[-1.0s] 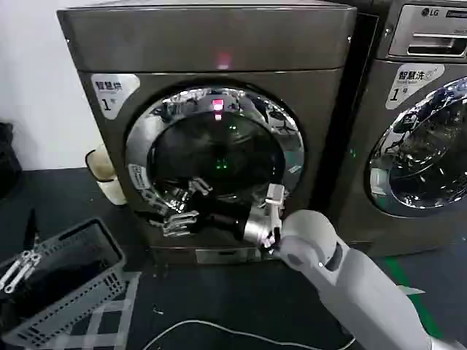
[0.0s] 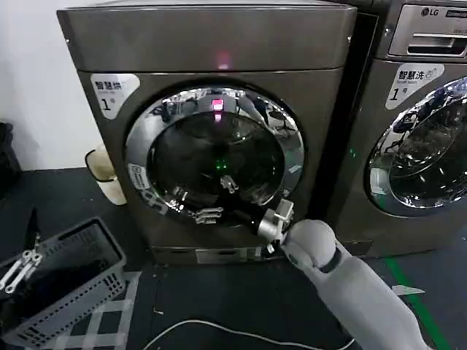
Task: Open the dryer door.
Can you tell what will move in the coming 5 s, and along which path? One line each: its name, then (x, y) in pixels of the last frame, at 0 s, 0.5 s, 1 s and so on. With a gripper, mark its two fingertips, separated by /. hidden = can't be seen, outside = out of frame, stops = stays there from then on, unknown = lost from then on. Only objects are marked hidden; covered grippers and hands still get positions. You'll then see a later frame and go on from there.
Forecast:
round chrome-rimmed dryer door: (215, 154) (215, 154) (215, 154) (215, 154) (215, 154) (215, 156) (214, 164) (213, 172) (211, 179) stops
left gripper: (34, 207)/(0, 202) (34, 207)/(0, 202) (34, 208)/(0, 203) (34, 208)/(0, 203) (34, 209)/(0, 204) (34, 211)/(0, 205) (45, 211)/(2, 204) (56, 212)/(3, 203) (69, 208)/(11, 198) (92, 190)/(46, 175) (126, 176)/(90, 155)
right gripper: (202, 174)/(175, 204) (194, 172)/(169, 201) (185, 171)/(163, 197) (176, 169)/(155, 193) (166, 167)/(146, 190) (155, 169)/(138, 195) (162, 188)/(152, 220) (169, 207)/(166, 245) (186, 232)/(190, 276) (238, 280)/(253, 329) (293, 308)/(313, 349)

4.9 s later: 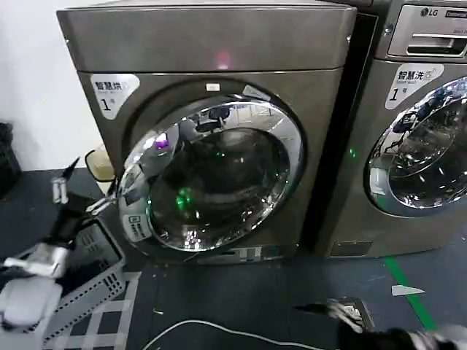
round chrome-rimmed dryer door: (210, 179) (217, 194) (233, 211) (280, 225) (351, 210) (392, 195) (390, 187) stops
left gripper: (117, 176)/(80, 157) (164, 174)/(130, 149) (216, 182)/(184, 151) (278, 206)/(248, 167) (340, 217)/(315, 180) (383, 223)/(362, 187) (375, 230)/(357, 194) (299, 249)/(293, 219) (190, 249)/(199, 238) (128, 260)/(138, 246) (66, 270)/(77, 253)

